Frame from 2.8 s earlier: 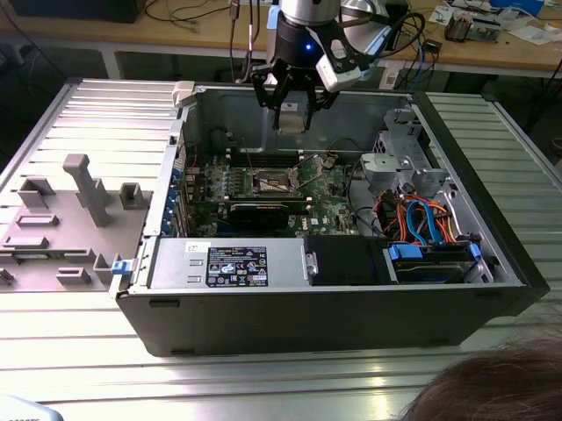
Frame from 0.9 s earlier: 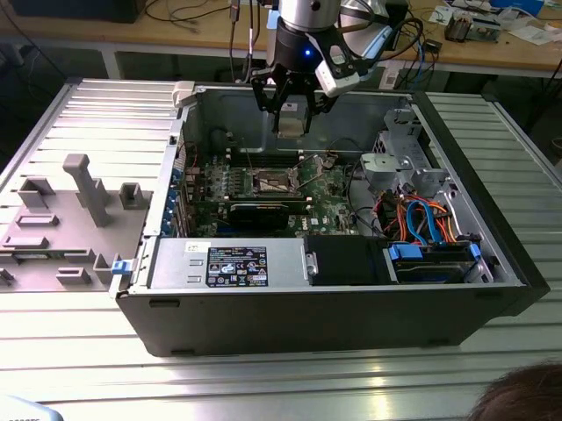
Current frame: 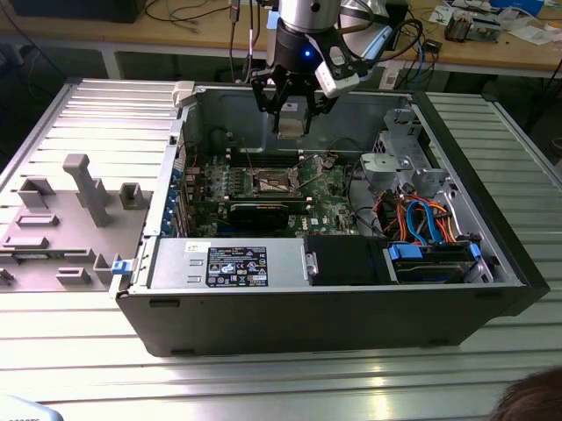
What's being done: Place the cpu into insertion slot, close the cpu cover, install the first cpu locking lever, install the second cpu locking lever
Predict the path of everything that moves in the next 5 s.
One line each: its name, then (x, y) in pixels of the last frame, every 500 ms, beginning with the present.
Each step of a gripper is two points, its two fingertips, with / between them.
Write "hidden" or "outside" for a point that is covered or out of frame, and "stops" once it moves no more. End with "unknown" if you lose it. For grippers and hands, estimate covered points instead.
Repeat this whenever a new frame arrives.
silver square CPU: (291, 129) (291, 129) (291, 130) (291, 131) (291, 131) (291, 132) (289, 133) (287, 135) (284, 137) stops
gripper: (302, 133)/(277, 132) (302, 133)/(277, 132) (302, 133)/(277, 133) (302, 134)/(277, 133) (302, 135)/(277, 135) (302, 136)/(277, 135) (301, 137)/(276, 136) (299, 138)/(274, 137) (296, 140)/(271, 140) (296, 143)/(270, 143) (296, 146)/(270, 146)

